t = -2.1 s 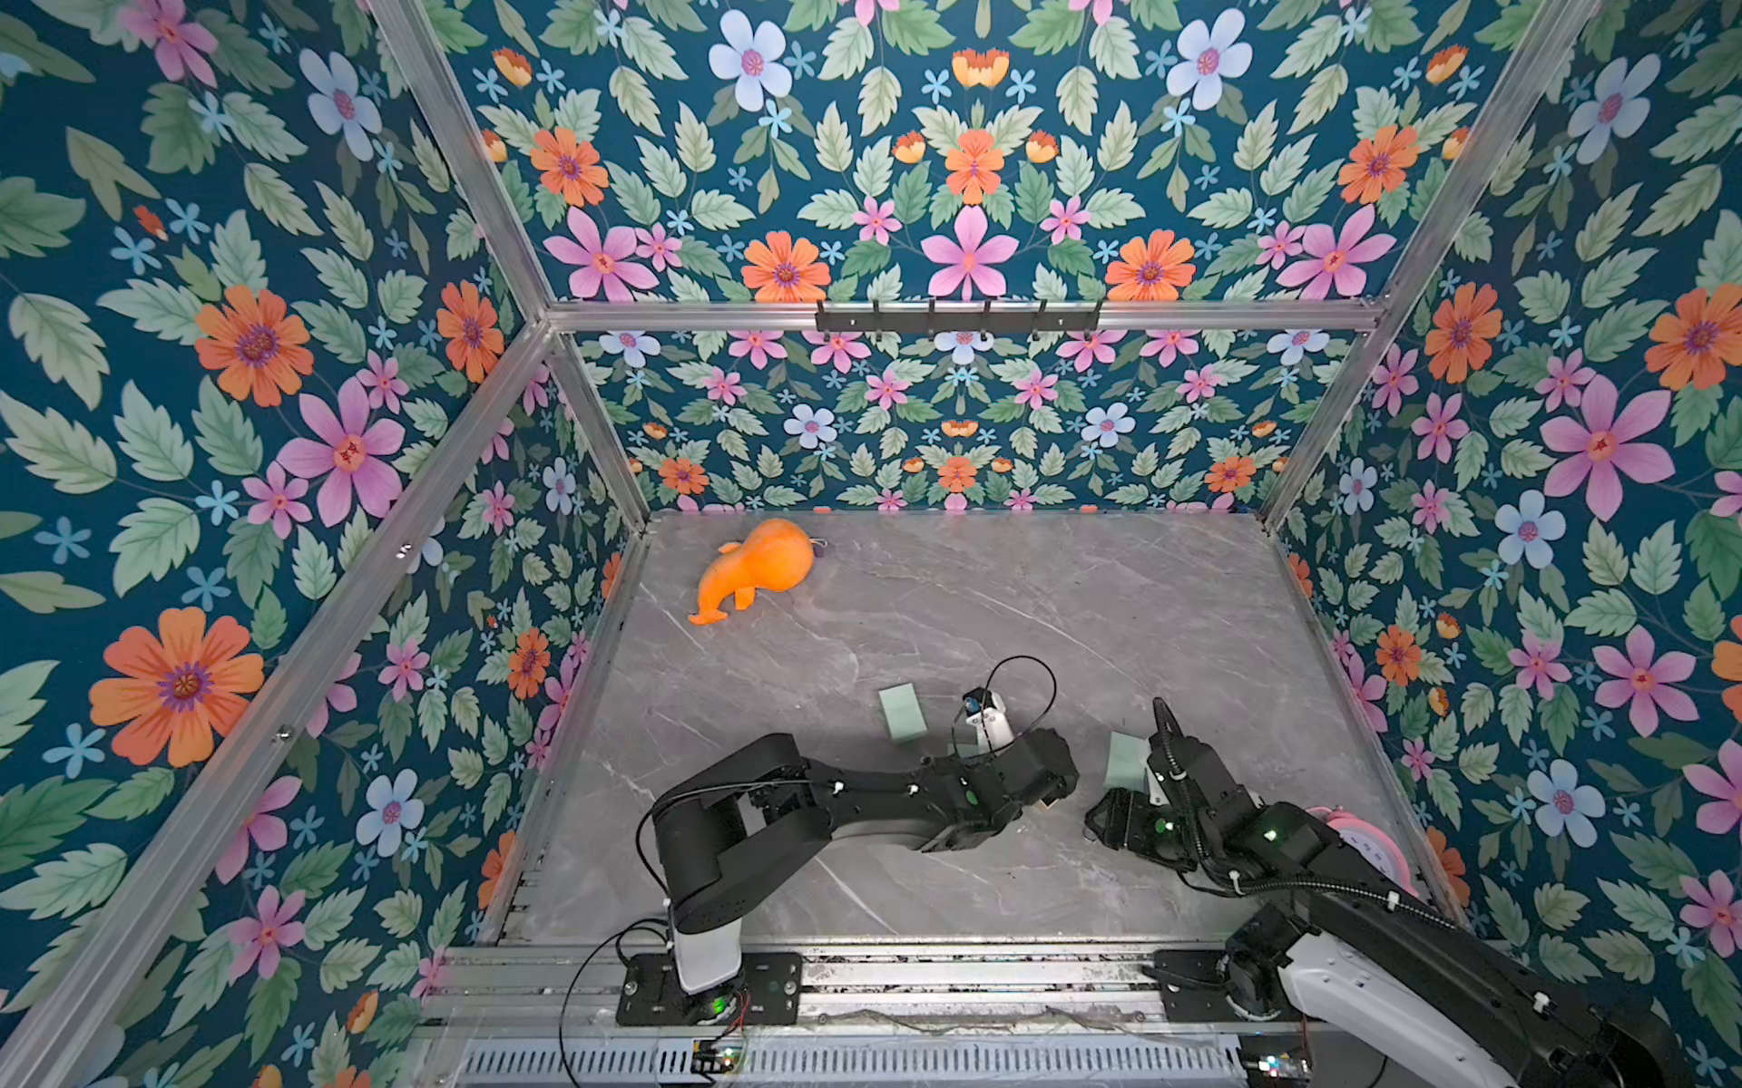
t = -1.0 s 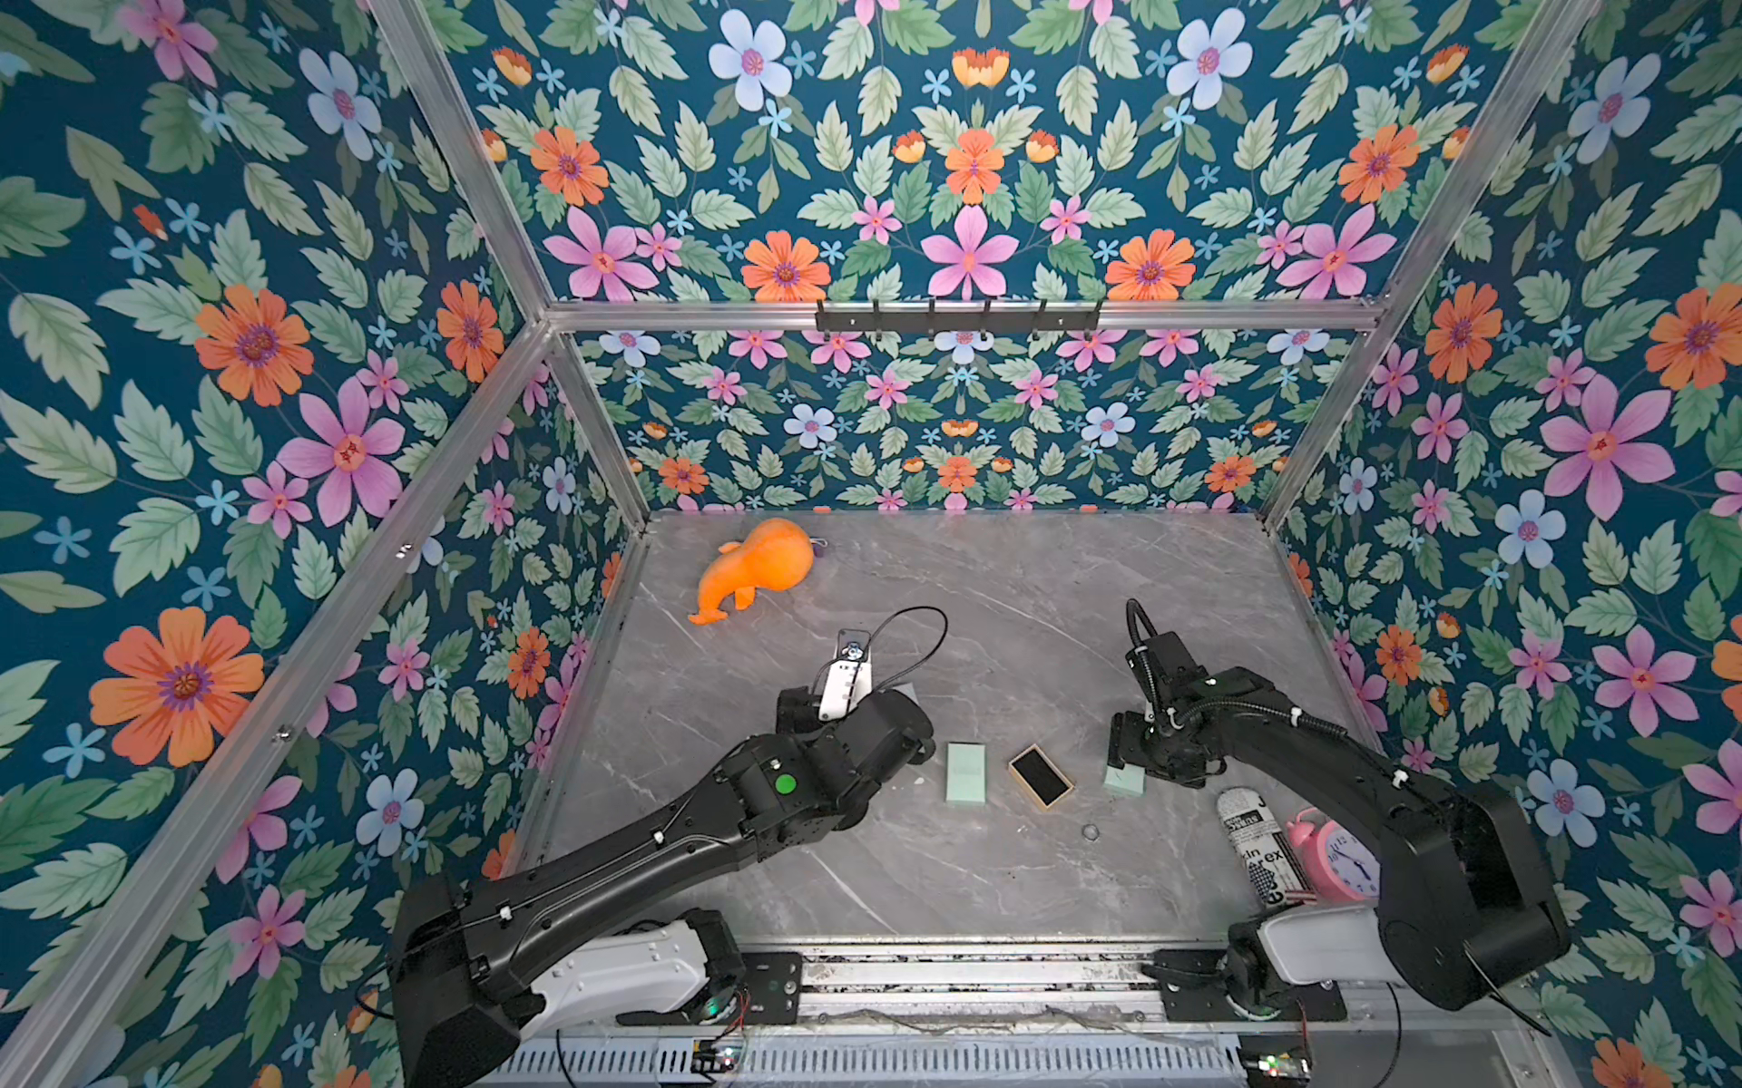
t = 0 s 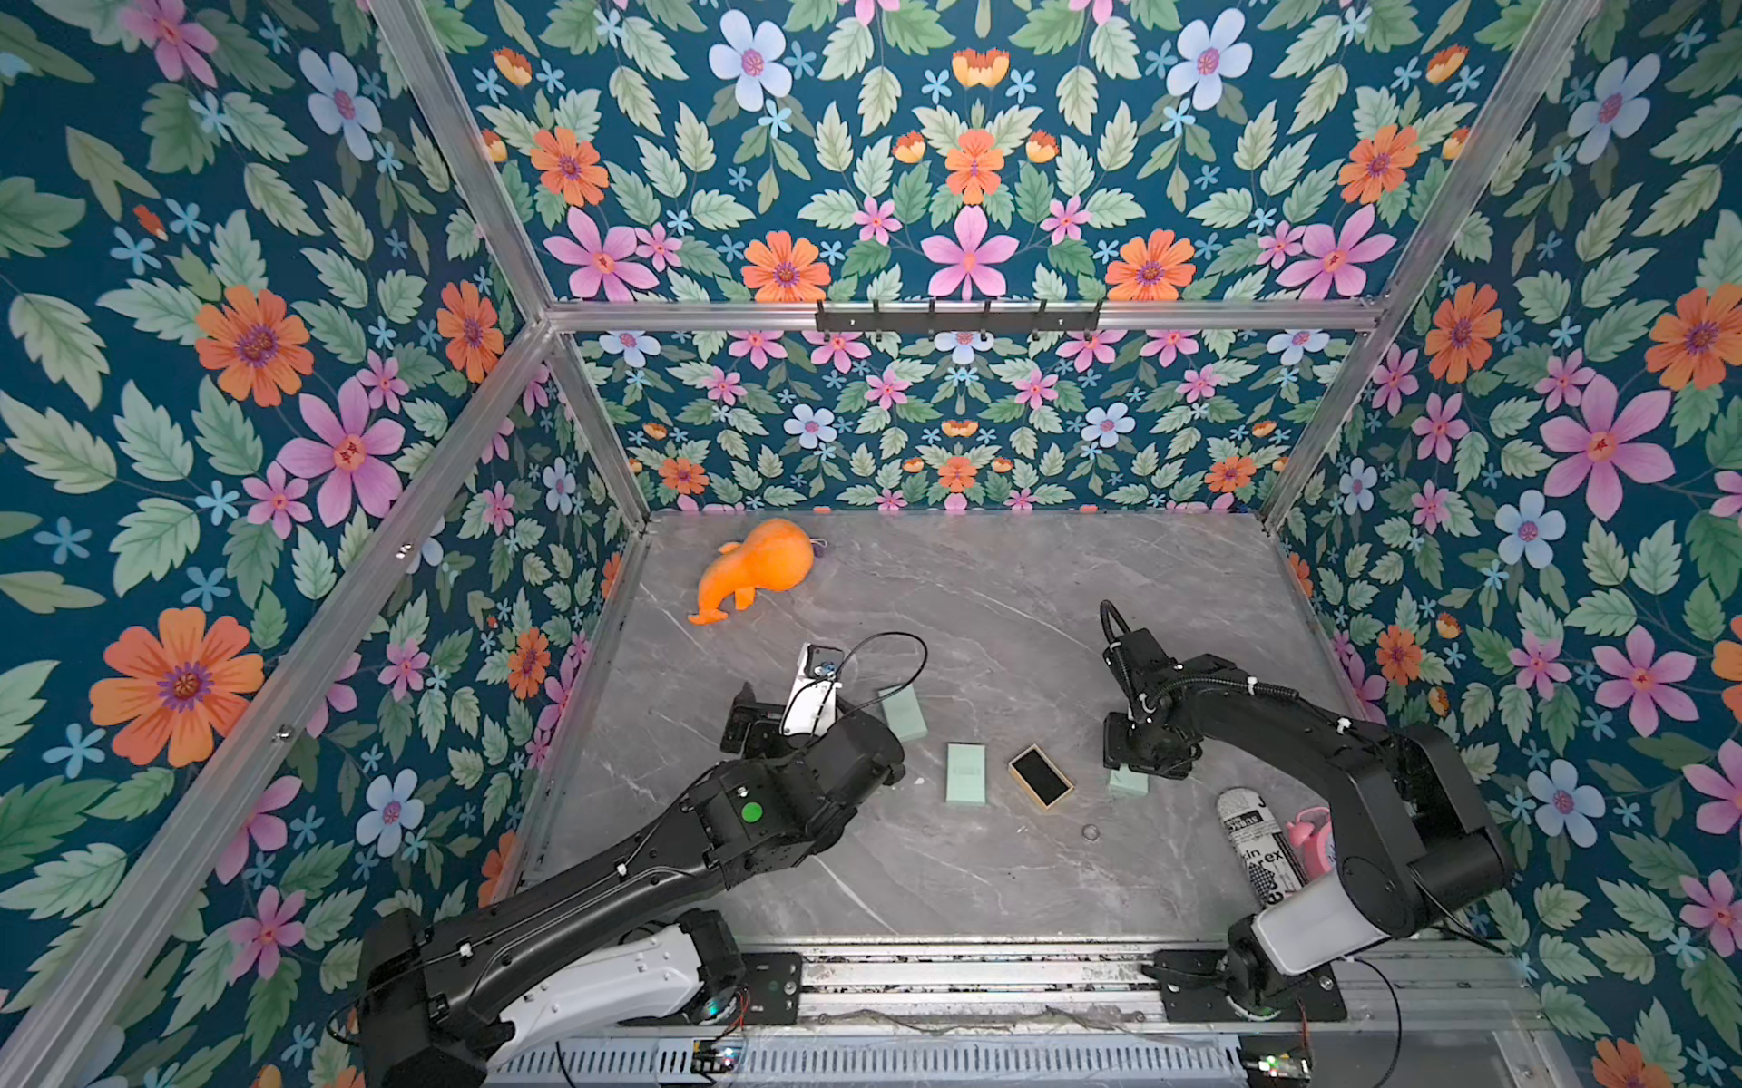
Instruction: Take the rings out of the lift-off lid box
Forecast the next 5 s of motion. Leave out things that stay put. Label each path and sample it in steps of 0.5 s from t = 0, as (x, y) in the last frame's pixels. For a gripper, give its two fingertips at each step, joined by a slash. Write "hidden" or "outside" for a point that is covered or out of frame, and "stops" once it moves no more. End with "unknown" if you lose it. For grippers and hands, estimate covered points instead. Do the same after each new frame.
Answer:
mint green box lid: (1130, 764) (1121, 759) (1072, 759) (1052, 775) stops
robot's right gripper: (1110, 764)/(1151, 770) (1103, 758)/(1135, 761) (1056, 764)/(1087, 757) (1040, 783)/(1067, 770) (1036, 784)/(1063, 770) stops

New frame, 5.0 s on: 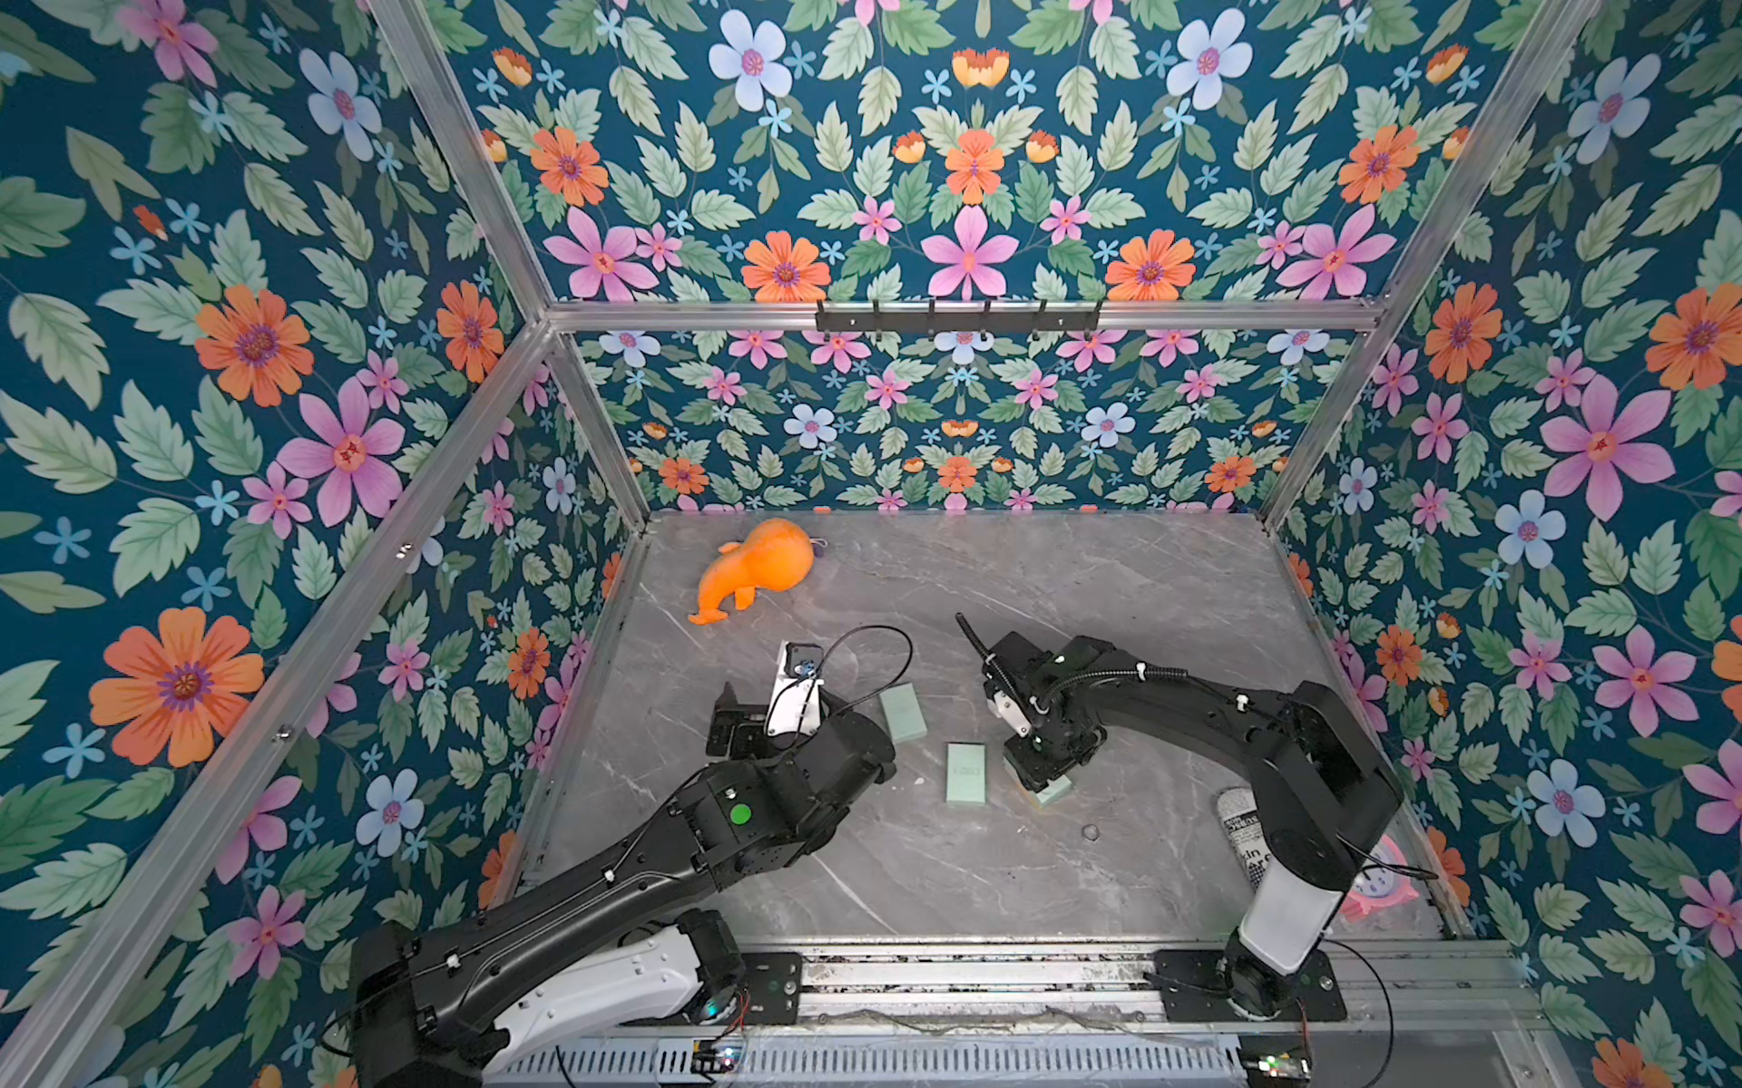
robot's right gripper: (1027, 784)/(1055, 764) (1016, 762)/(1052, 741) (1031, 781)/(1041, 776) (1029, 783)/(1038, 780) (985, 749)/(1029, 730) (957, 762)/(1010, 752) (938, 757)/(991, 753) (946, 766)/(995, 764) (950, 771)/(993, 769) (951, 772)/(986, 769) (940, 764)/(972, 758)

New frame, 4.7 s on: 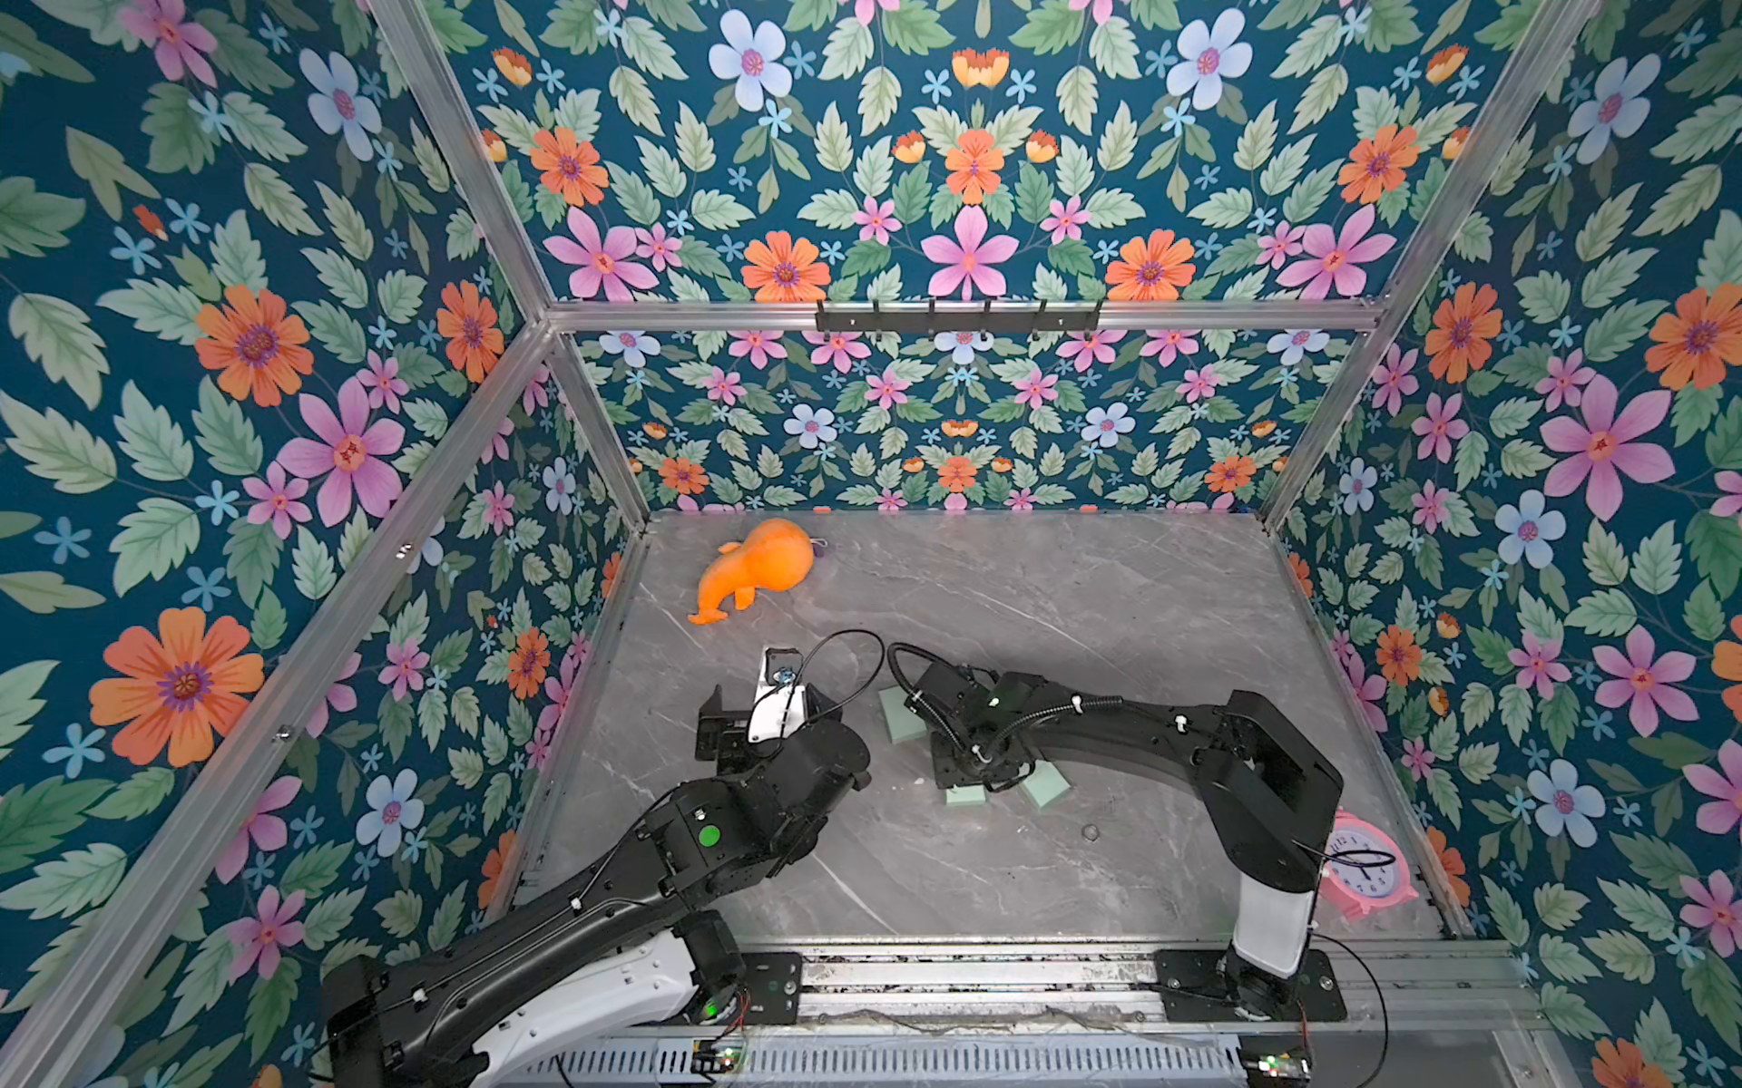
mint green box lid: (964, 772) (976, 753) (1010, 760) (1011, 778) (1002, 781) (996, 779) (990, 775) (991, 770) (1002, 764) (1039, 760) (1089, 762)
tan box base with black insert: hidden hidden (1007, 767) (1002, 781) (994, 783) (987, 782) (982, 777) stops
robot's left gripper: (725, 690)/(809, 690) (773, 688)/(852, 707) (915, 740)/(963, 806) (960, 753)/(991, 830) (964, 752)/(995, 828) (966, 750)/(995, 822) (963, 752)/(991, 816) (962, 752)/(988, 810) (969, 748)/(995, 806) (955, 755)/(981, 811) (931, 767)/(976, 804)
robot's right gripper: (945, 769)/(978, 766) (951, 754)/(983, 747) (1002, 757)/(1029, 749) (996, 782)/(1018, 773) (987, 785)/(1009, 775) (980, 786)/(1002, 775) (976, 782)/(997, 771) (974, 777)/(996, 766) (986, 771)/(1008, 760) (1016, 757)/(1039, 747) (1088, 753)/(1117, 757)

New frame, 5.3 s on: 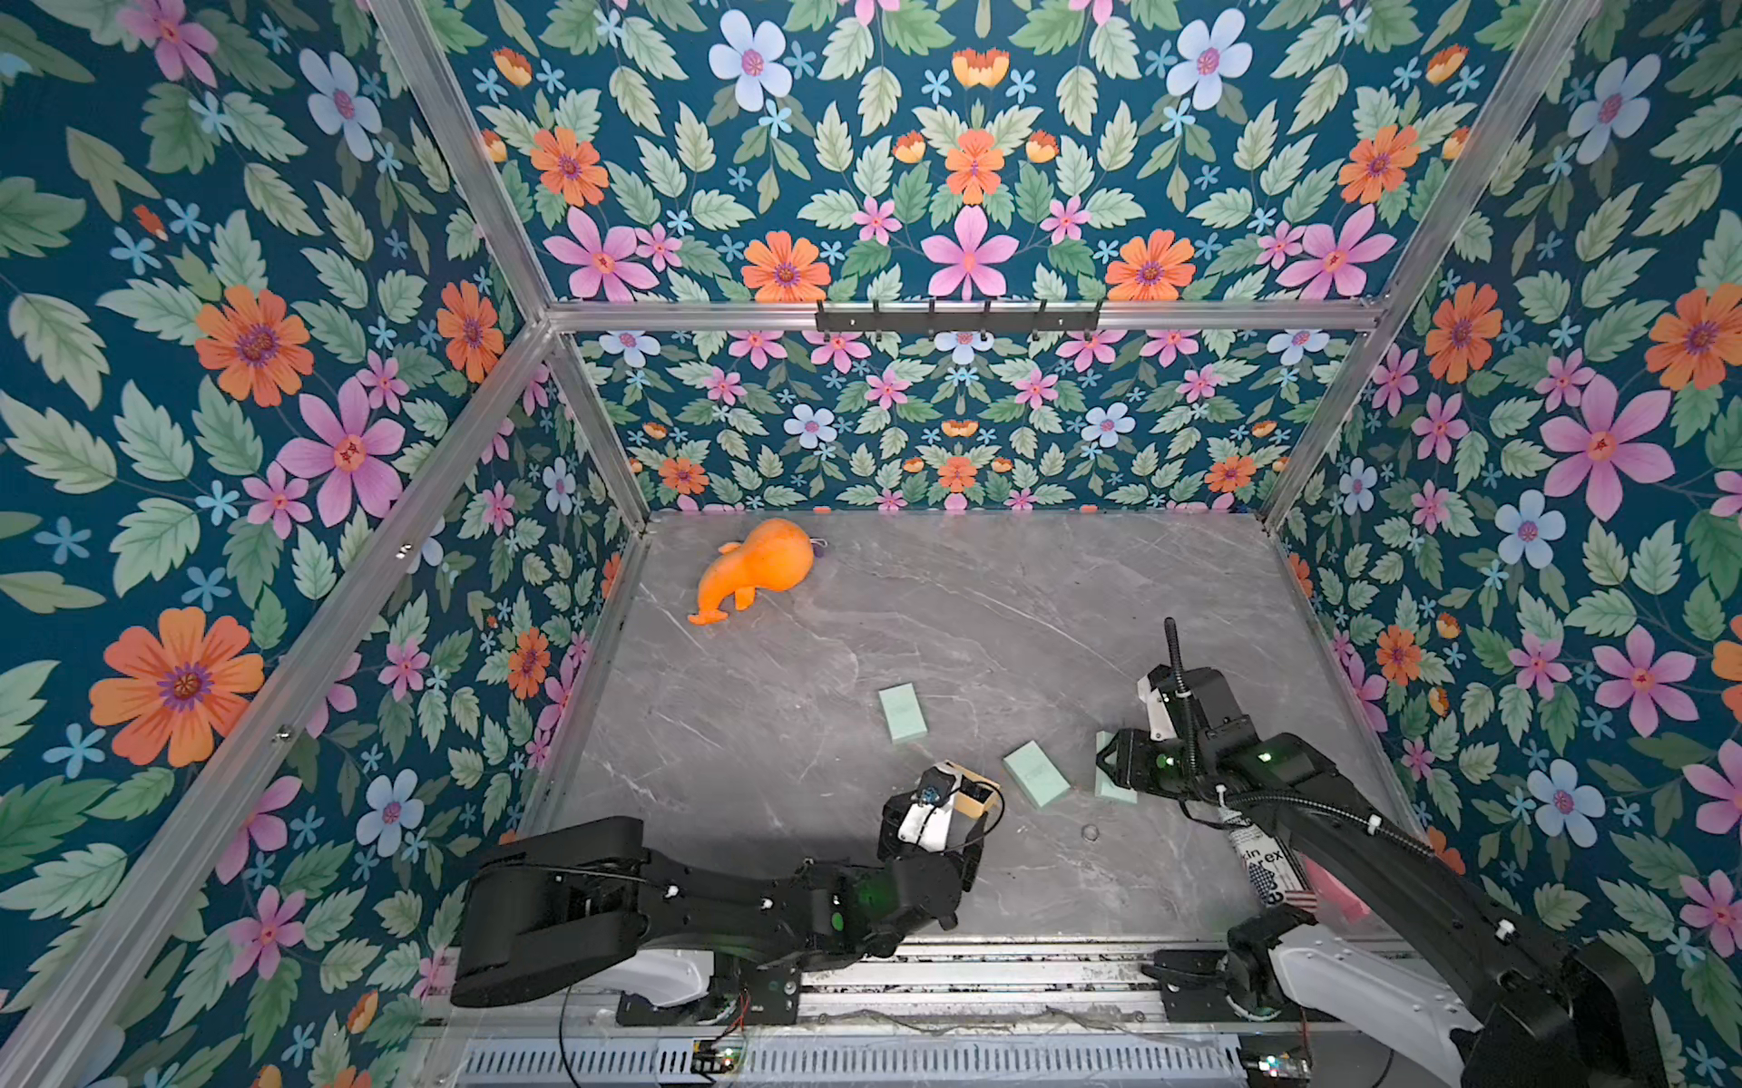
tan box base with black insert: (964, 800) (972, 821) (973, 832) stops
robot's left gripper: (930, 789)/(982, 814) (939, 818)/(993, 830) (942, 839)/(995, 843) (936, 840)/(998, 842) (936, 830)/(1006, 832) (872, 812)/(934, 807) (852, 813)/(913, 799) (857, 820)/(917, 806) (864, 824)/(924, 810) stops
robot's right gripper: (1098, 760)/(1128, 767) (1101, 757)/(1132, 765) (1097, 760)/(1129, 767) (1095, 757)/(1132, 764) (1080, 748)/(1125, 751) (1013, 798)/(1044, 796) (981, 819)/(1004, 816) stops

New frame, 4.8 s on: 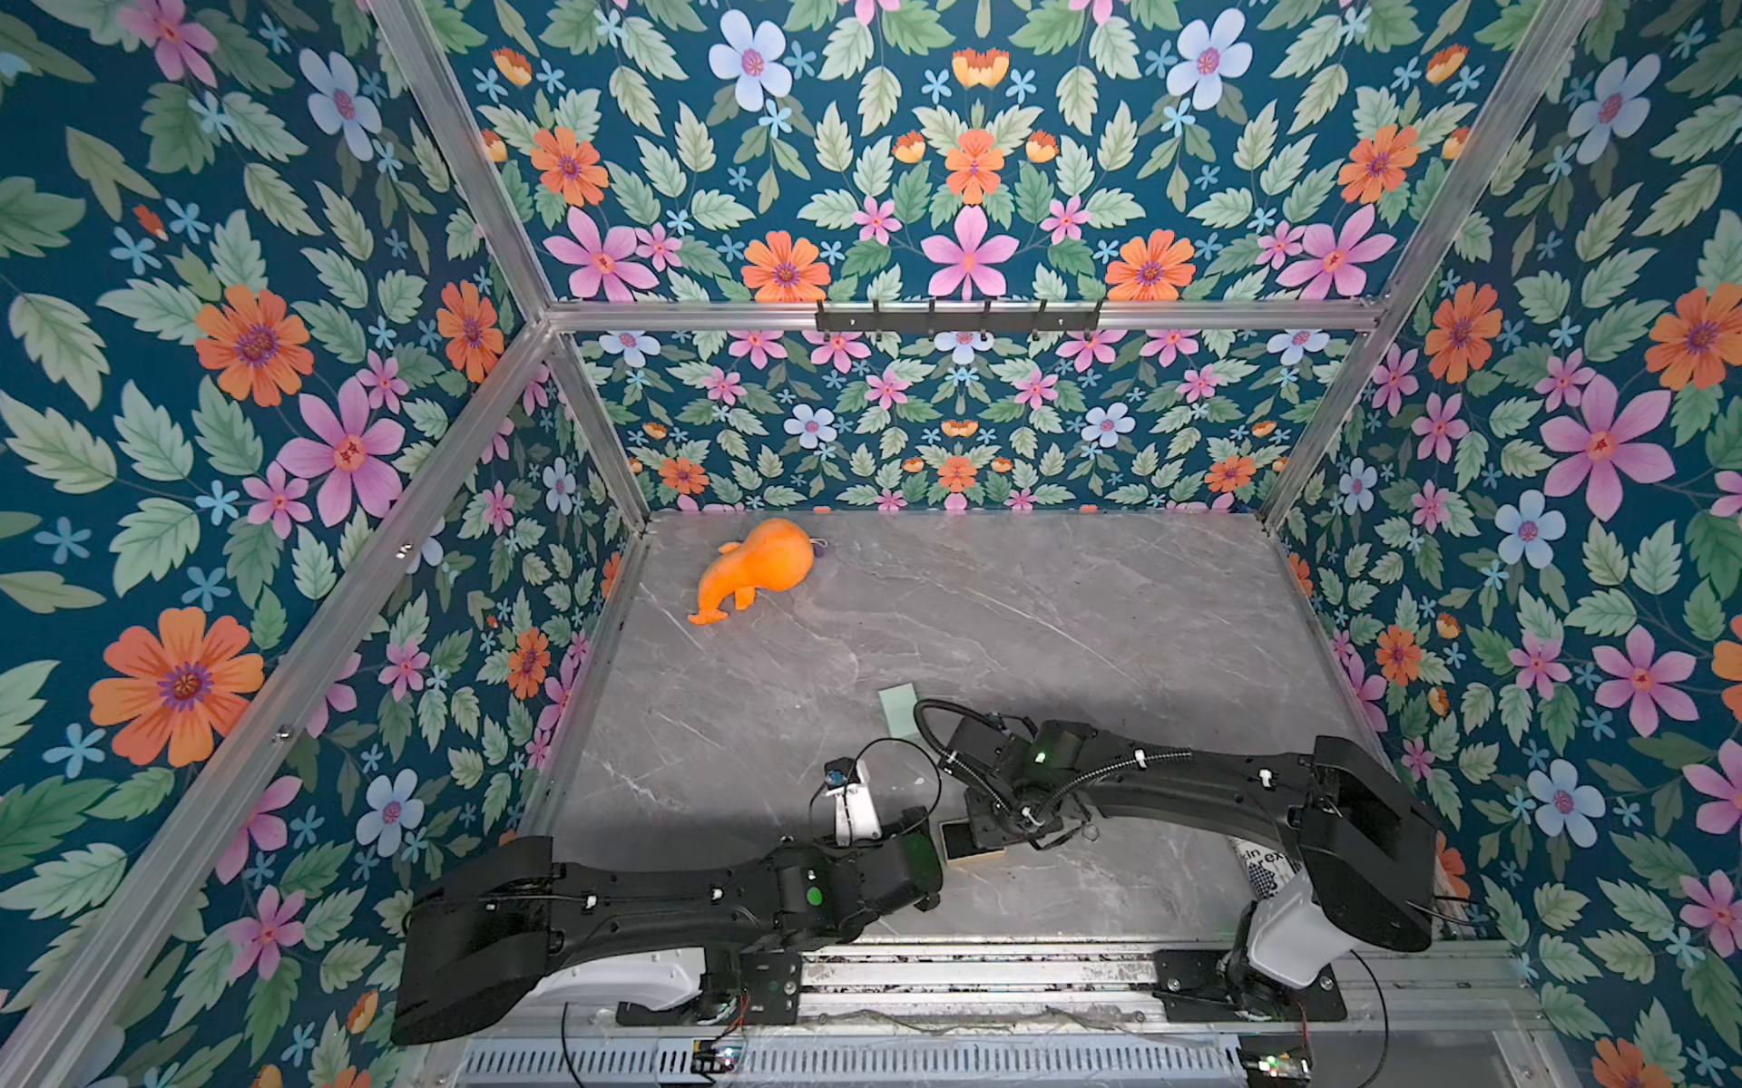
robot's left gripper: (868, 829)/(924, 814) (876, 832)/(932, 817) (889, 837)/(941, 824) (912, 840)/(948, 832) (922, 844)/(941, 839) (928, 842)/(943, 838) (929, 840)/(943, 837) (919, 837)/(935, 833) (917, 823)/(937, 822) (925, 821)/(949, 823) (924, 810)/(956, 813)
robot's right gripper: (986, 828)/(1005, 825) (979, 837)/(996, 834) (985, 839)/(997, 836) (988, 836)/(995, 835) (979, 840)/(985, 839) (974, 838)/(979, 837) (981, 826)/(986, 825) (1019, 830)/(1023, 830) (1022, 844)/(1027, 845) (1023, 847)/(1033, 848) (1027, 839)/(1044, 841)

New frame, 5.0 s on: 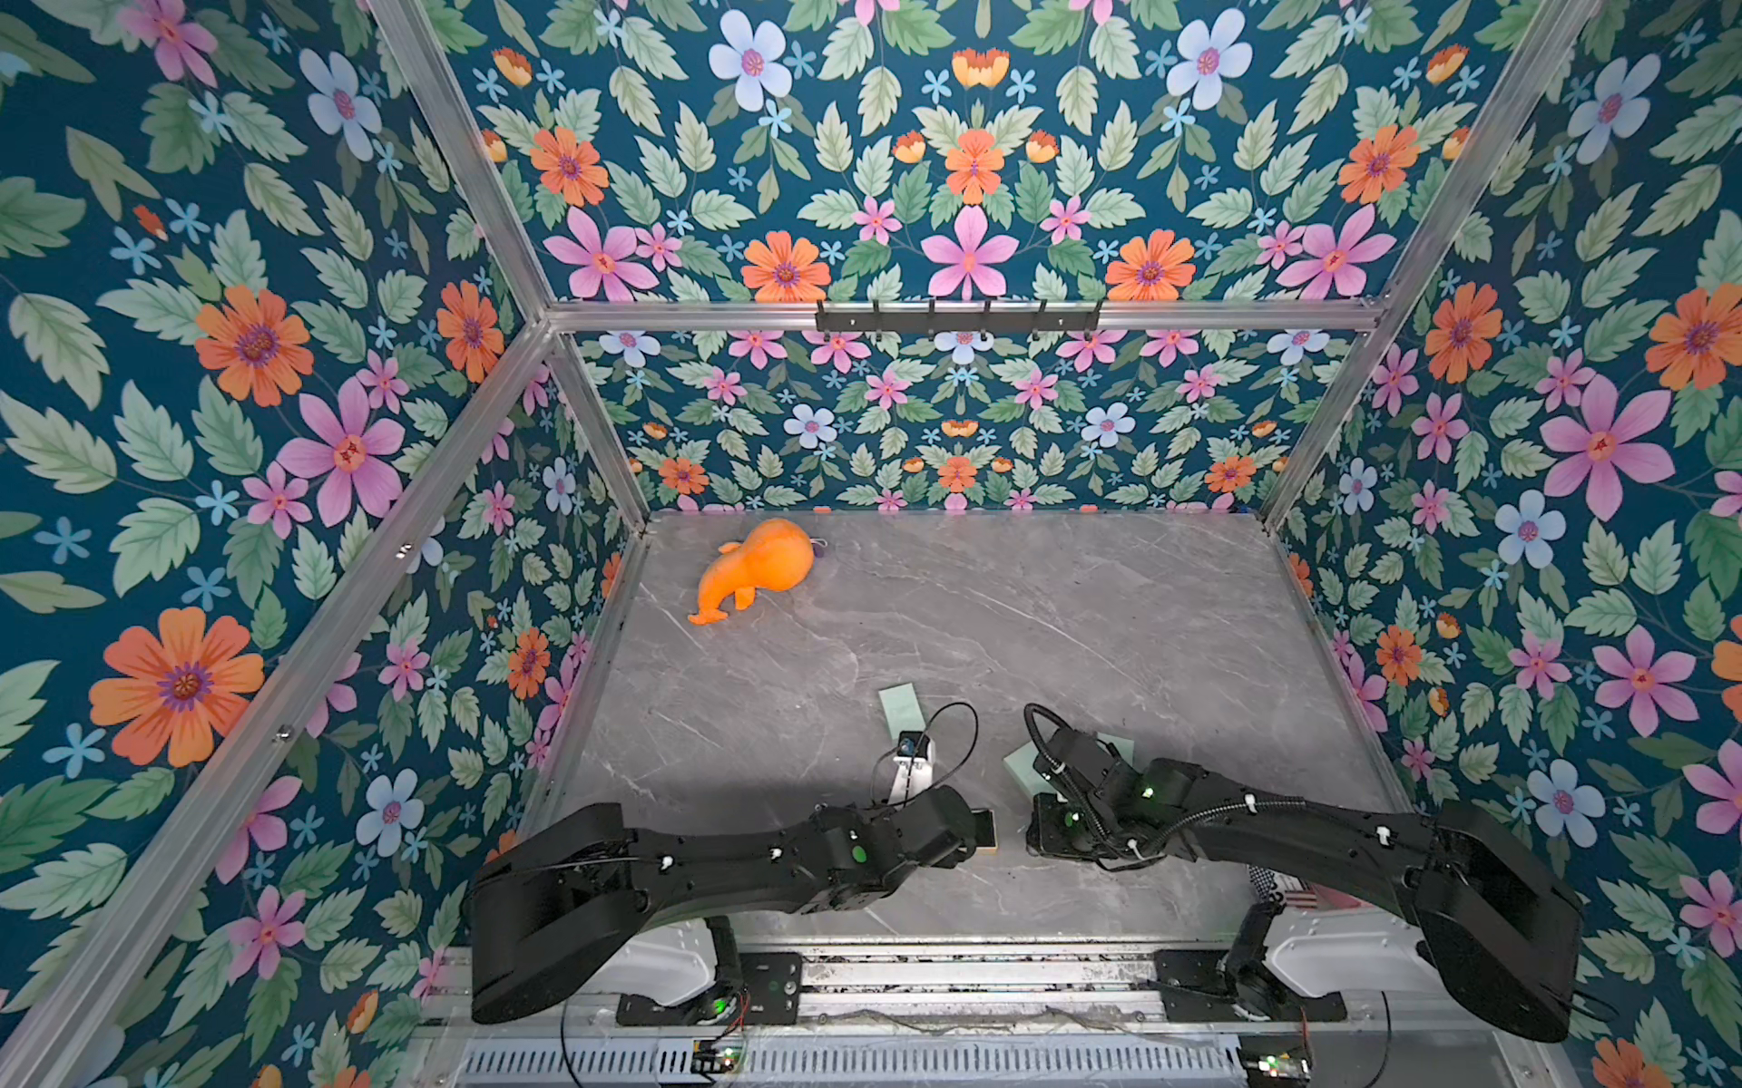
robot's left gripper: (924, 810)/(956, 813) (894, 812)/(927, 811) (881, 823)/(914, 821) (887, 829)/(920, 827) (895, 829)/(927, 828) (900, 835)/(932, 833) (903, 838)/(935, 836) (914, 835)/(945, 834) (923, 839)/(944, 839) stops
robot's right gripper: (1027, 839)/(1044, 841) (988, 825)/(1008, 824) (972, 831)/(990, 829) (971, 828)/(988, 826) (963, 826)/(982, 824) stops

